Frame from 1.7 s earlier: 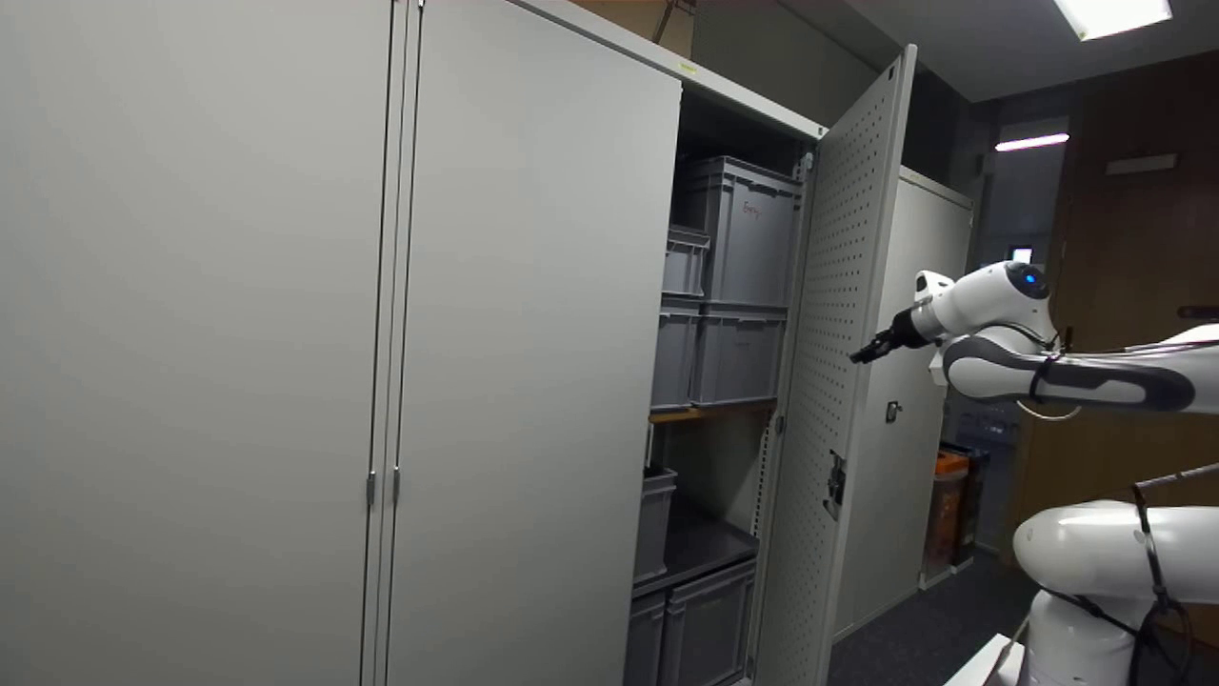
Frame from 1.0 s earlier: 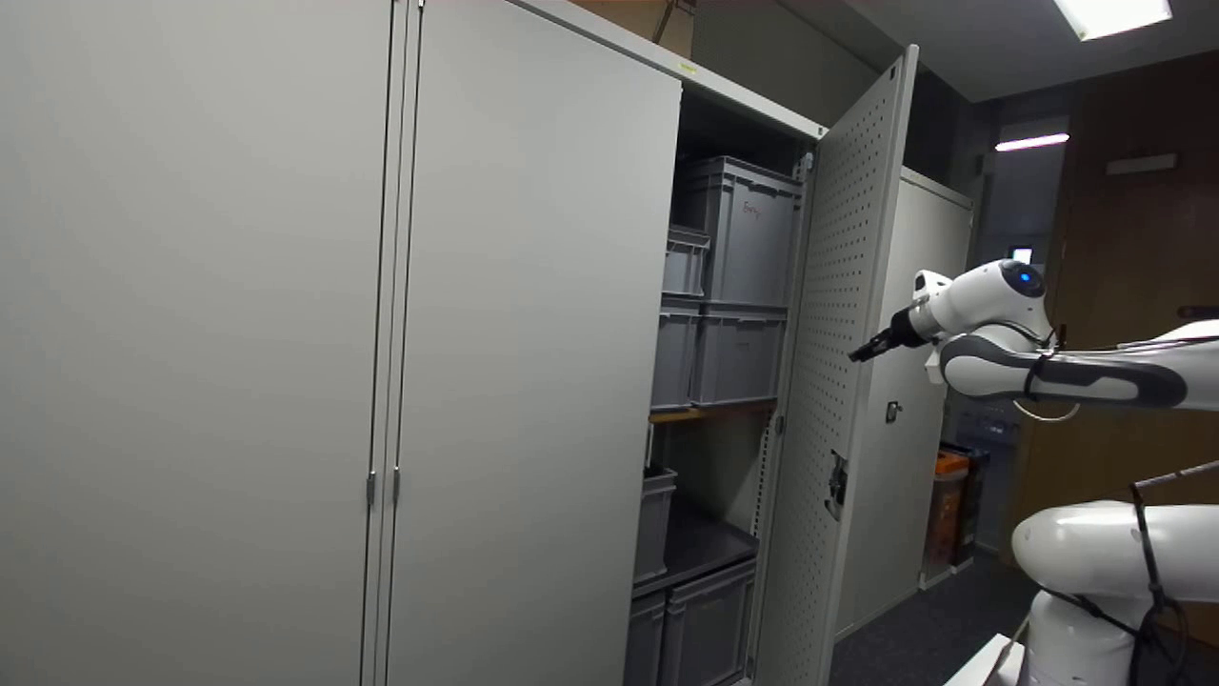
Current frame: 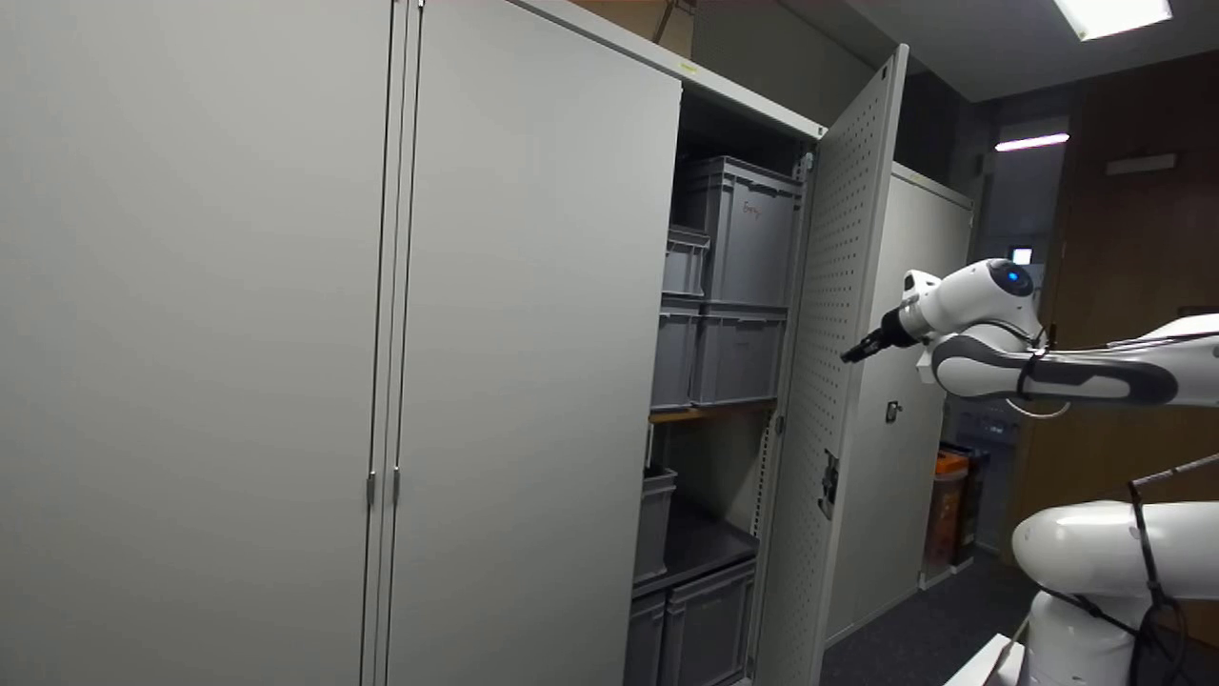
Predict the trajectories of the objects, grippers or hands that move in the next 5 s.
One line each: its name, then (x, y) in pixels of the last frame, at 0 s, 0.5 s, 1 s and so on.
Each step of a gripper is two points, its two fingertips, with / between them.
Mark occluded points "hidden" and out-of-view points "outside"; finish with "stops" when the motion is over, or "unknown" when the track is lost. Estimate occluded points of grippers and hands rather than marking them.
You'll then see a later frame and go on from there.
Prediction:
grey metal cabinet door: (825, 404) (822, 404) (819, 404) (816, 404) (815, 404) (813, 404) (810, 404) stops
gripper: (868, 338)/(843, 357) (865, 334)/(839, 352) (857, 330)/(832, 347) (852, 330)/(827, 347) (851, 328)/(826, 346) (845, 324)/(821, 341) (838, 322)/(814, 339) (830, 319)/(806, 336) stops

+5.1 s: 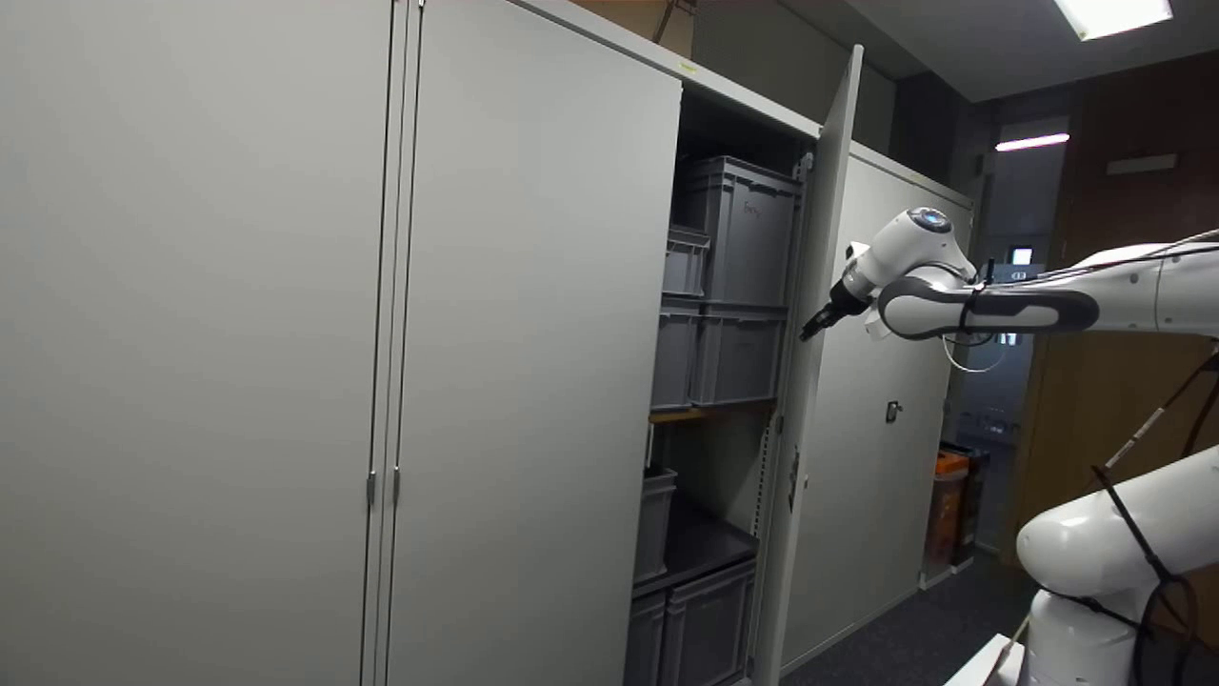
gripper: (827, 322)/(803, 338) (834, 342)/(811, 359) (860, 360)/(836, 378) (885, 370)/(859, 388) (901, 369)/(872, 385) (908, 358)/(876, 372) (898, 345)/(871, 354) (880, 344)/(873, 347) (862, 336)/(862, 336) (848, 330)/(848, 330) (834, 326)/(834, 326)

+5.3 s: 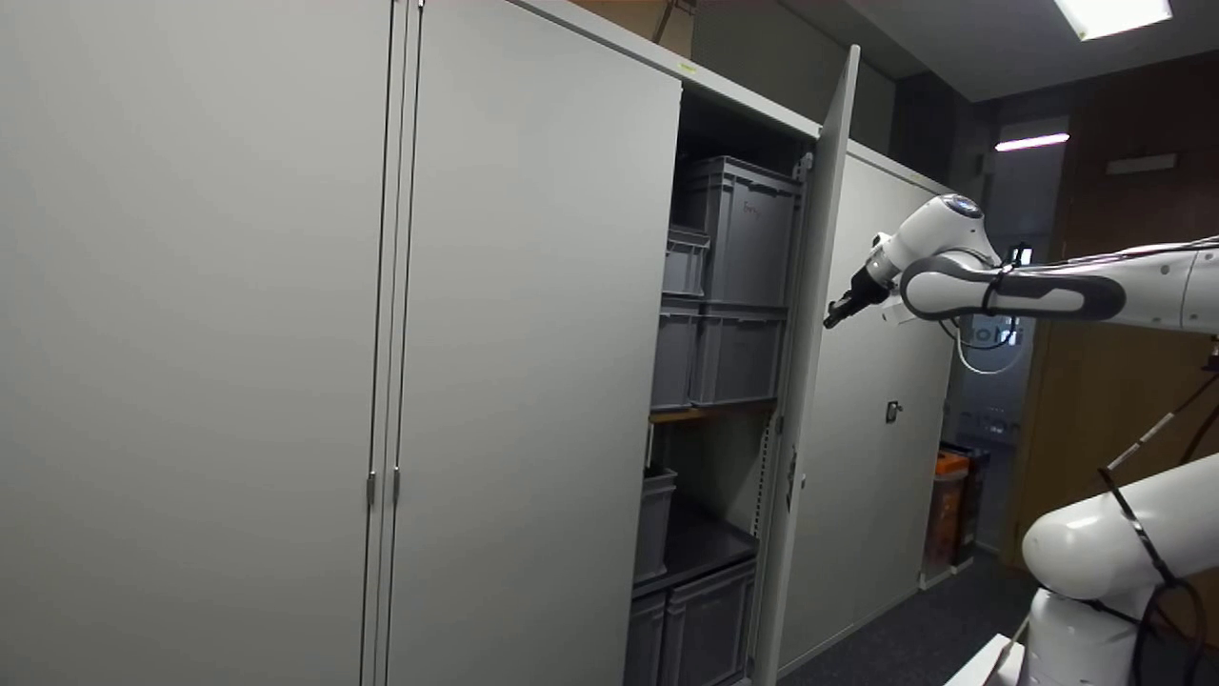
grey metal cabinet door: (802, 404) (796, 404) (791, 404) (786, 404) (781, 404) (775, 405) (769, 406) (764, 406) stops
gripper: (827, 324)/(827, 324) (818, 318)/(818, 318) (811, 315)/(811, 315) (797, 314)/(797, 314) (789, 312)/(788, 312) (779, 309)/(779, 309) (766, 314)/(766, 314) (757, 314)/(757, 314) (748, 315)/(747, 315) stops

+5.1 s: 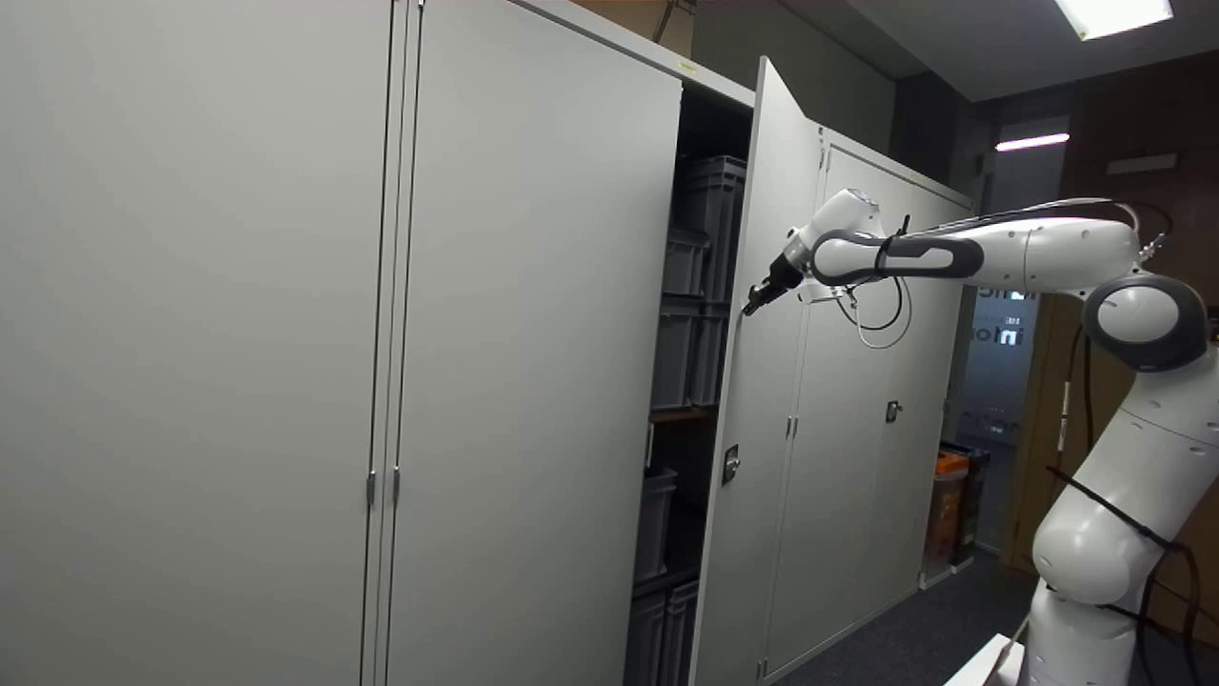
gripper: (746, 312)/(746, 312) (746, 312)/(746, 312) (746, 312)/(746, 312) (746, 312)/(746, 312) (746, 312)/(746, 312) (746, 313)/(746, 313) (746, 314)/(746, 314) (741, 317)/(741, 317) (733, 320)/(733, 320) (726, 315)/(726, 315) (719, 308)/(719, 308)

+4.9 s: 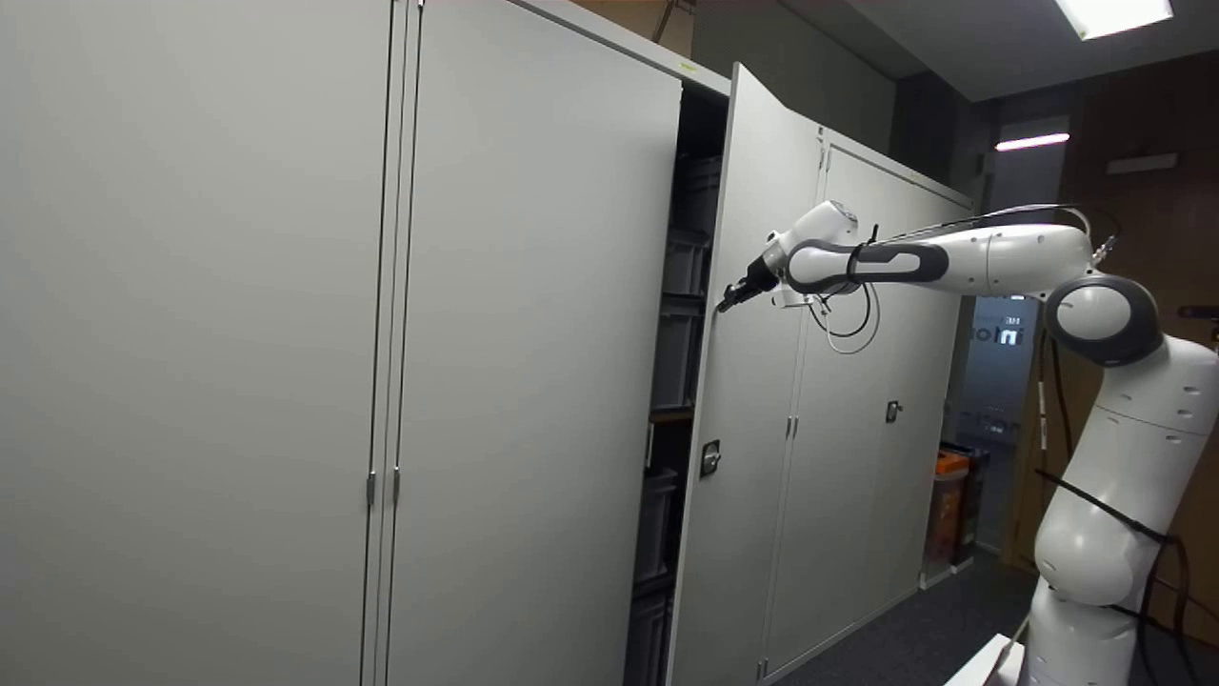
gripper: (720, 309)/(720, 309) (714, 307)/(714, 307) (708, 306)/(708, 306) (702, 305)/(702, 305) (698, 303)/(698, 303) (694, 302)/(694, 302) (690, 301)/(690, 301) (687, 301)/(686, 301) stops

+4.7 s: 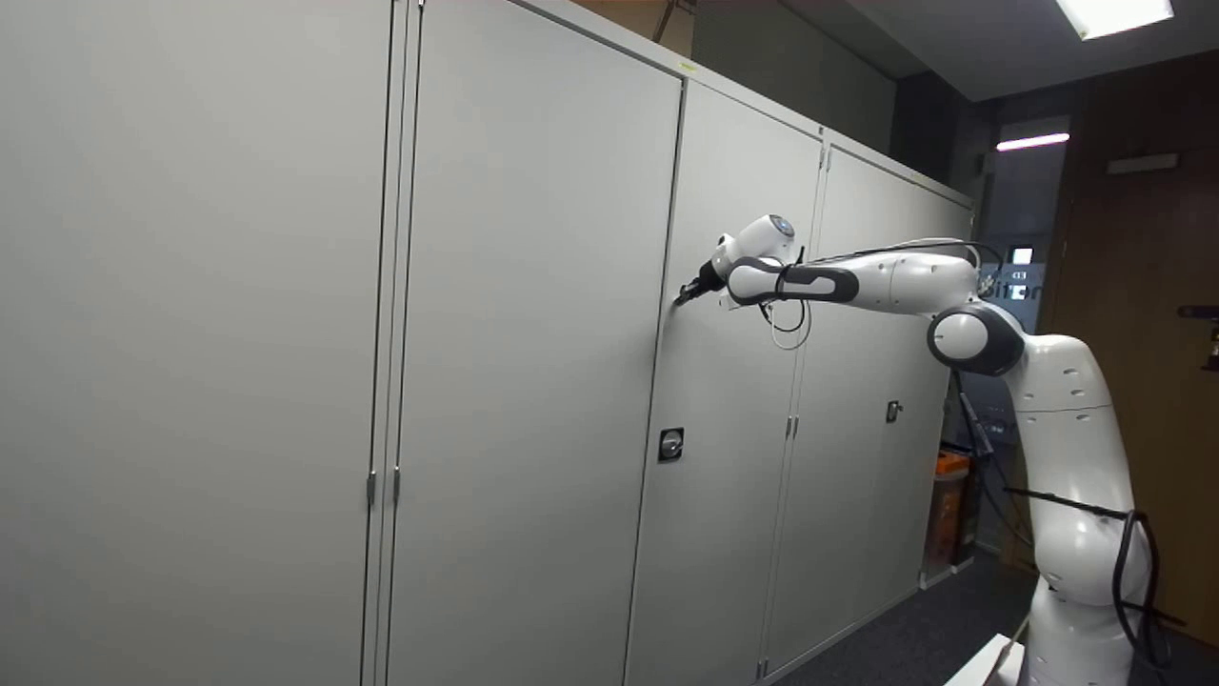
gripper: (678, 303)/(678, 303) (678, 303)/(678, 303) (679, 304)/(678, 304) (679, 306)/(679, 306) (680, 309)/(679, 309) (680, 310)/(680, 310) (681, 307)/(681, 307) (687, 305)/(687, 305) (702, 311)/(702, 311) (723, 331)/(723, 331) (747, 354)/(747, 354)

